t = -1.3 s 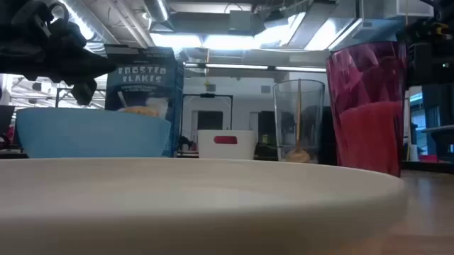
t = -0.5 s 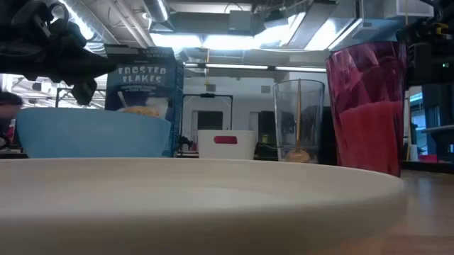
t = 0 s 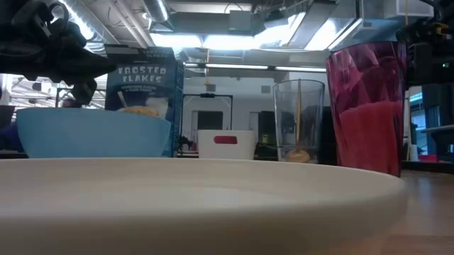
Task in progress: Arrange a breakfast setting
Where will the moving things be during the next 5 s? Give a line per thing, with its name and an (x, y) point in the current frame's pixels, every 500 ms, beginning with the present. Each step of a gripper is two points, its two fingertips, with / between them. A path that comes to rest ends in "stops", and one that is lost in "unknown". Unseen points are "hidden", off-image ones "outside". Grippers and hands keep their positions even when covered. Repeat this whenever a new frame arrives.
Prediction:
robot's left gripper: (115, 68)/(114, 67) (115, 68)/(114, 67) (115, 68)/(114, 67) (115, 68)/(114, 67) (115, 68)/(114, 67) (122, 54)/(122, 53) (91, 7)/(91, 6) outside outside (105, 23)/(106, 23) (99, 41)/(99, 41)
robot's right gripper: (347, 78)/(347, 79) (347, 78)/(347, 79) (347, 78)/(347, 79) (347, 78)/(347, 79) (347, 78)/(347, 79) (349, 51)/(349, 52) (368, 22)/(368, 23) (375, 21)/(374, 22) (375, 16)/(375, 18) outside outside

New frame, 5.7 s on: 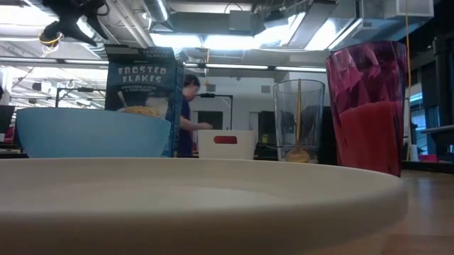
blue Frosted Flakes cereal box: (143, 106) (143, 106) (143, 106) (145, 106) (149, 105) (154, 103) stops
robot's left gripper: (99, 47)/(108, 41) (106, 53)/(118, 44) (107, 59)/(116, 53) (113, 56)/(113, 55) (123, 49)/(123, 49) (133, 41)/(133, 40) (116, 29)/(116, 29) (84, 85)/(84, 85) (85, 102)/(85, 102) (102, 103)/(102, 103) (102, 129)/(103, 128)

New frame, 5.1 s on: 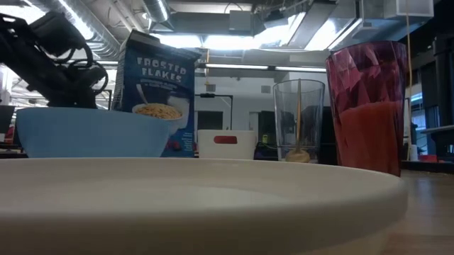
blue Frosted Flakes cereal box: (153, 102) (153, 102) (153, 102) (155, 102) (158, 103) (162, 103) (163, 103) (164, 103) (163, 102) (163, 98) (173, 51)
robot's left gripper: (104, 130)/(106, 128) (96, 135)/(111, 128) (91, 135)/(111, 132) (100, 133)/(118, 134) (117, 136)/(133, 133) (127, 138)/(142, 136) (133, 138)/(144, 136) (134, 138)/(142, 137) (135, 136)/(139, 135) (133, 122)/(136, 122) (138, 72)/(141, 71)

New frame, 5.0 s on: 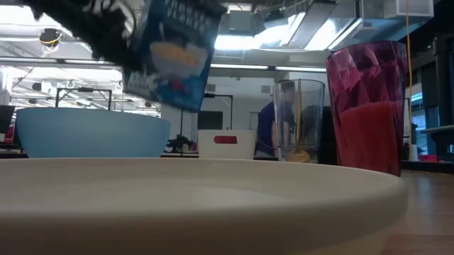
blue Frosted Flakes cereal box: (174, 47) (169, 1) (135, 14) (138, 18) (128, 34) (111, 37) (91, 37) (68, 37) (76, 31) (79, 32) (81, 33)
robot's left gripper: (139, 67)/(141, 66) (129, 17)/(127, 15) (88, 17)/(81, 14) (91, 17)/(84, 16) (91, 23)/(83, 24) (80, 25)/(71, 25) (70, 31)/(61, 33) (72, 29)/(63, 32) (89, 20)/(81, 24) (99, 10)/(92, 16) (105, 19)/(99, 25)
robot's right gripper: outside outside outside outside outside outside (253, 7)/(254, 7) (254, 20)/(254, 20) (257, 27)/(257, 28) (259, 32)/(259, 32) (259, 34)/(260, 34)

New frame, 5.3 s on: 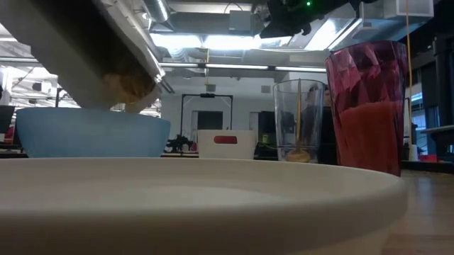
blue Frosted Flakes cereal box: (83, 34) (85, 37) (87, 37) (89, 37) (87, 37) (84, 36) (83, 37) (82, 37) (88, 35) (96, 30) (105, 26)
robot's left gripper: (108, 14)/(102, 20) (108, 13)/(102, 18) (112, 7)/(106, 13) (113, 1)/(108, 8) (112, 2)/(107, 9) outside/(107, 6) (107, 6)/(101, 13) (101, 10)/(95, 17) (96, 14)/(90, 20) (88, 17)/(82, 23) (80, 19)/(73, 24)

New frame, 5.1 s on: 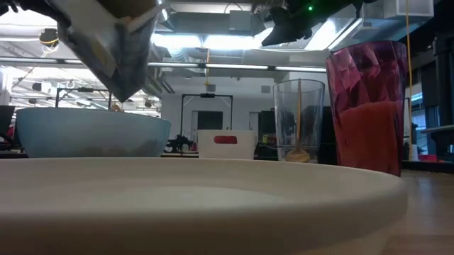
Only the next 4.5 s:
blue Frosted Flakes cereal box: (107, 25) (98, 18) (89, 11) (90, 5) (91, 0) (111, 0) (115, 0) (119, 0) (123, 3) (124, 11)
robot's left gripper: (79, 19)/(72, 24) (61, 19)/(52, 21) (54, 20)/(46, 20) (50, 21)/(42, 19) (59, 8)/(54, 4) (80, 8)/(76, 3) (84, 9)/(80, 4) (88, 9)/(85, 5) (94, 9)/(92, 5) (93, 42)/(92, 38)
robot's right gripper: (262, 45)/(262, 46) (263, 48)/(263, 48) (263, 47)/(263, 48) (262, 46)/(263, 46) (248, 7)/(249, 8) outside outside outside outside outside

